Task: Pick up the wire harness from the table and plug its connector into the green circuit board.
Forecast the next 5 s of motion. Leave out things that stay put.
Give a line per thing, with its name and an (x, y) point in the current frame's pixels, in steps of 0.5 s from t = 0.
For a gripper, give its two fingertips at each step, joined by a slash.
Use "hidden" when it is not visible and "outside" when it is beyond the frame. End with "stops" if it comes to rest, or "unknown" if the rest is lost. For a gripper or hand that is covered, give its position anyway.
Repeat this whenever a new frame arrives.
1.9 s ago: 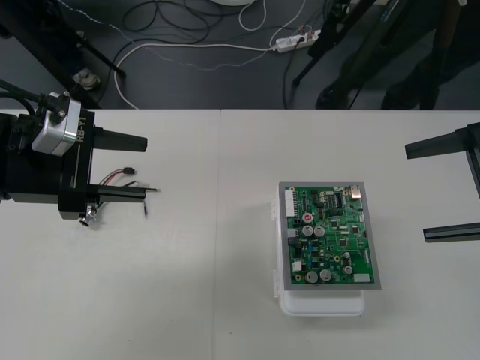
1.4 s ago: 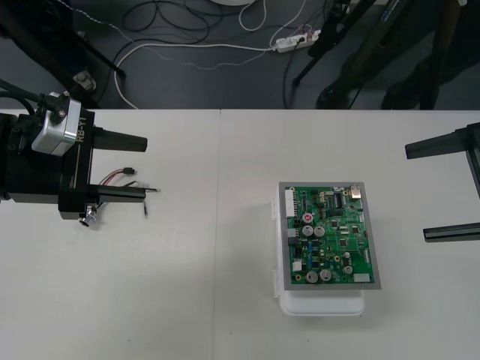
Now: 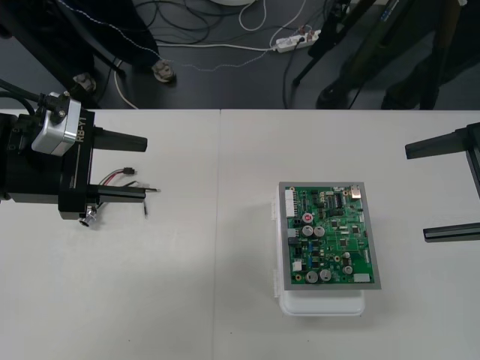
robot's left gripper: (145, 192)/(148, 149) (145, 192)/(148, 149) (145, 192)/(148, 149) (145, 195)/(148, 147) (145, 199)/(147, 153) (118, 185)/(119, 146) (83, 171)/(84, 142) (86, 191)/(86, 173) (89, 210)/(85, 197) (77, 201)/(68, 189) (85, 202)/(66, 193)
robot's right gripper: (428, 230)/(412, 158) (428, 230)/(412, 158) (428, 230)/(412, 158) (428, 230)/(412, 158) (426, 232)/(411, 160) (422, 237)/(407, 165) (426, 236)/(414, 163) (448, 263)/(436, 181) (442, 259)/(441, 180) (457, 259)/(446, 179) (446, 265)/(426, 183)

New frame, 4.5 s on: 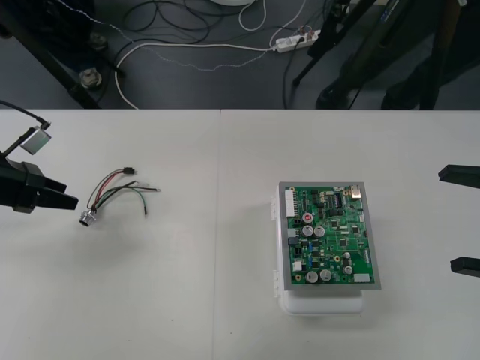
robot's left gripper: (77, 201)/(68, 189) (85, 202)/(66, 193) (87, 199)/(61, 184) (95, 197)/(67, 177) (98, 204)/(70, 180) (106, 223)/(80, 198) (100, 232)/(75, 209) (103, 227)/(78, 204) stops
robot's right gripper: (457, 259)/(446, 179) (446, 265)/(426, 183) (423, 275)/(401, 192) (422, 267)/(401, 183) (422, 264)/(400, 180) (422, 264)/(400, 180) (423, 259)/(402, 178) stops

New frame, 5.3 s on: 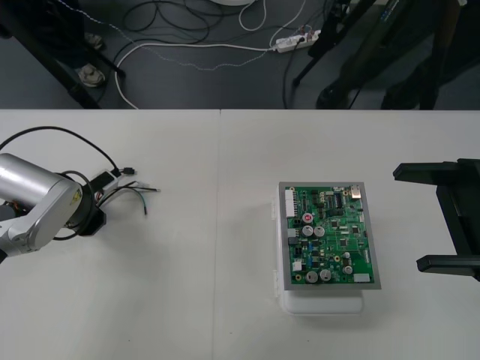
wire harness: (117, 194) (115, 193) (114, 189) (115, 163) (119, 110) (121, 31) (133, 4) hidden (205, 37) (218, 97) (257, 117)
robot's left gripper: (97, 225)/(81, 210) (93, 222)/(84, 213) (91, 219)/(81, 210) (95, 198)/(85, 190) (104, 148)/(92, 141) (112, 85)/(100, 78) (132, 48)/(121, 39) (171, 33)/(159, 14) (186, 90)/(175, 65) (179, 114)/(170, 88) (215, 128)/(207, 104)
robot's right gripper: (422, 258)/(402, 178) (422, 258)/(402, 178) (422, 258)/(402, 178) (422, 258)/(402, 178) (422, 258)/(402, 177) (422, 258)/(402, 177) (422, 258)/(402, 177) (422, 257)/(402, 177) (427, 250)/(409, 171) stops

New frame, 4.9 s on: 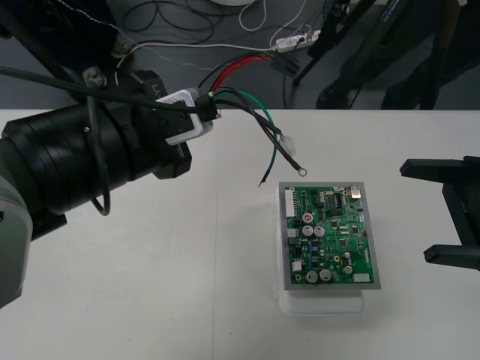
wire harness: (248, 112) (291, 138) (306, 144) (308, 143) (306, 144) (305, 142) (304, 142) (302, 147) (300, 148) (299, 144) (299, 143)
robot's left gripper: (208, 126)/(200, 103) (244, 144)/(237, 121) (256, 151)/(250, 128) (257, 148)/(251, 125) (254, 150)/(247, 128) (254, 149)/(248, 126) (254, 146)/(248, 123) (252, 152)/(245, 129) (250, 148)/(244, 126) (250, 144)/(243, 121) (250, 143)/(243, 121)
robot's right gripper: (429, 249)/(408, 173) (435, 247)/(414, 169) (444, 213)/(424, 148) (433, 173)/(432, 119) (400, 158)/(404, 113) (362, 154)/(373, 113) (345, 124)/(361, 92) (343, 117)/(360, 84) (342, 122)/(358, 89) (341, 133)/(356, 99) (341, 133)/(357, 97)

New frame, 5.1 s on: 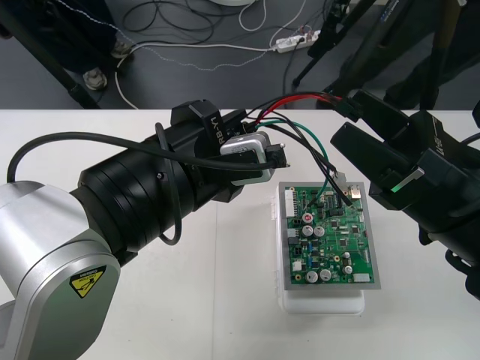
wire harness: (299, 142) (299, 142) (299, 142) (302, 157) (306, 172) (311, 205) (295, 226) (278, 230) (271, 227) (266, 219) (265, 220)
robot's left gripper: (250, 143)/(243, 121) (250, 143)/(243, 120) (250, 142)/(243, 120) (259, 161)/(240, 103) (254, 164)/(228, 97) (216, 177)/(194, 104) (202, 165)/(183, 87) (194, 147)/(190, 90) (232, 184)/(237, 130) (258, 212)/(260, 155) (269, 212)/(268, 157)
robot's right gripper: (341, 133)/(357, 97) (348, 117)/(353, 106) (348, 115)/(349, 111) (347, 117)/(348, 113) (340, 131)/(342, 126) (355, 182)/(355, 175) (332, 207)/(331, 200) (299, 213)/(298, 206) (294, 201)/(294, 194) (287, 198)/(287, 192) (286, 200)/(286, 193)

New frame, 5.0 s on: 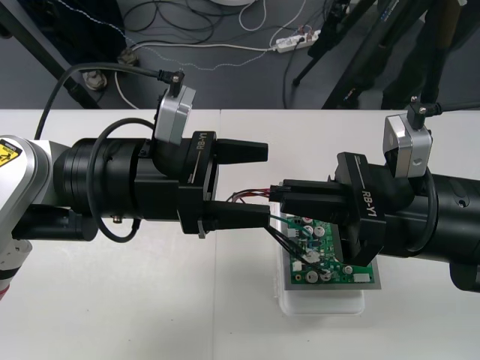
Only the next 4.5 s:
wire harness: (265, 220) (266, 218) (266, 216) (266, 214) (268, 212) (271, 205) (269, 199) (251, 193) (218, 193) (208, 218)
robot's left gripper: (269, 212)/(268, 157) (270, 194)/(269, 167) (271, 190)/(270, 170) (273, 182)/(273, 180) (273, 182)/(273, 180) (276, 176)/(276, 174) (276, 167)/(276, 166) (248, 169)/(248, 167) (210, 172)/(209, 170) (197, 199)/(197, 197)
robot's right gripper: (286, 200)/(286, 193) (286, 198)/(286, 192) (286, 196)/(286, 190) (288, 193)/(288, 187) (288, 193)/(288, 186) (287, 218)/(288, 170) (316, 260)/(309, 192) (390, 294)/(367, 223) (397, 261)/(386, 198) (413, 251)/(401, 194)

